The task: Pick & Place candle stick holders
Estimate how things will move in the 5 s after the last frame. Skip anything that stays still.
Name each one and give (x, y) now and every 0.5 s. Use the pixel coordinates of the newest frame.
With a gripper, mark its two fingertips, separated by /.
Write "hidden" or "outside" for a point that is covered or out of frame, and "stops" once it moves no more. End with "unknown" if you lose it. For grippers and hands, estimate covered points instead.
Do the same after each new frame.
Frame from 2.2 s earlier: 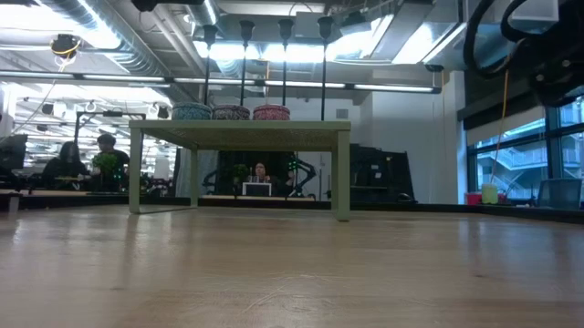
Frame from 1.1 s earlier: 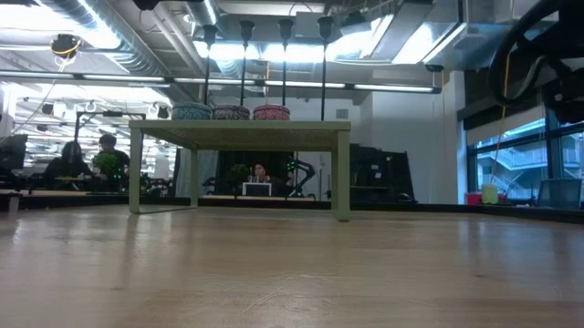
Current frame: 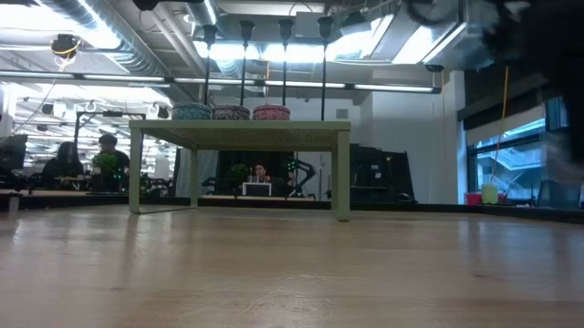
dark blue patterned candle tin: (569, 159) (393, 94) (329, 94) (328, 100) (326, 106) (324, 109) (323, 109) stops
robot's left gripper: outside outside (196, 10)/outside (192, 15)/outside stops
robot's right gripper: outside (377, 90)/(408, 101) (311, 85)/(341, 102) (306, 105)/(335, 118) (308, 106)/(334, 116) (308, 106)/(333, 116) stops

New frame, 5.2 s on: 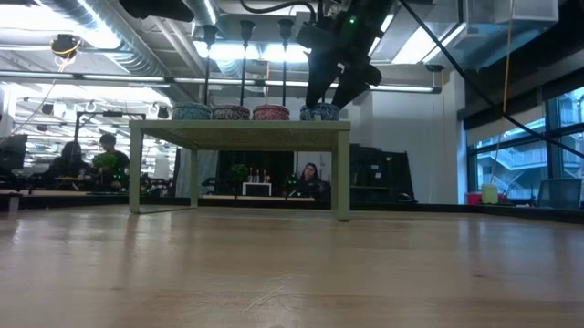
robot's left gripper: (191, 17)/outside (191, 17)/outside (191, 17)/outside (191, 17)/outside (189, 13)/outside (189, 12)/outside (197, 15)/outside (190, 20)/(186, 6) (190, 14)/(190, 14) (195, 17)/(195, 16) outside
robot's right gripper: (308, 106)/(330, 113) (308, 106)/(330, 113) (311, 87)/(332, 101) (331, 52)/(347, 78) (343, 72)/(359, 92) (334, 89)/(356, 106) (331, 93)/(331, 93) (319, 109)/(319, 109) (319, 115)/(319, 115) (314, 103)/(314, 103) (371, 25)/(371, 25)

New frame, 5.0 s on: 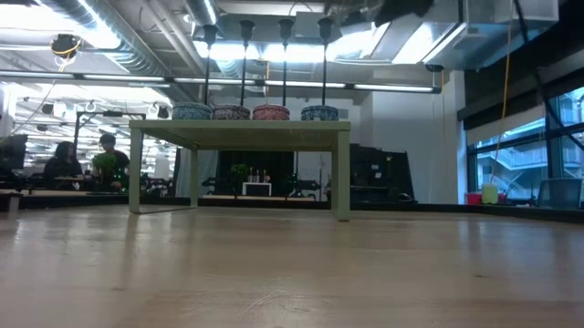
robot's left gripper: outside outside outside (134, 11)/(134, 11) (136, 43)/(136, 42) (113, 34)/(112, 34) (112, 50)/(112, 50) stops
robot's right gripper: (371, 25)/(371, 25) (408, 5)/(408, 6) (440, 29)/(440, 29) (464, 43)/(464, 43) (470, 48)/(470, 49) (467, 61)/(465, 62) stops

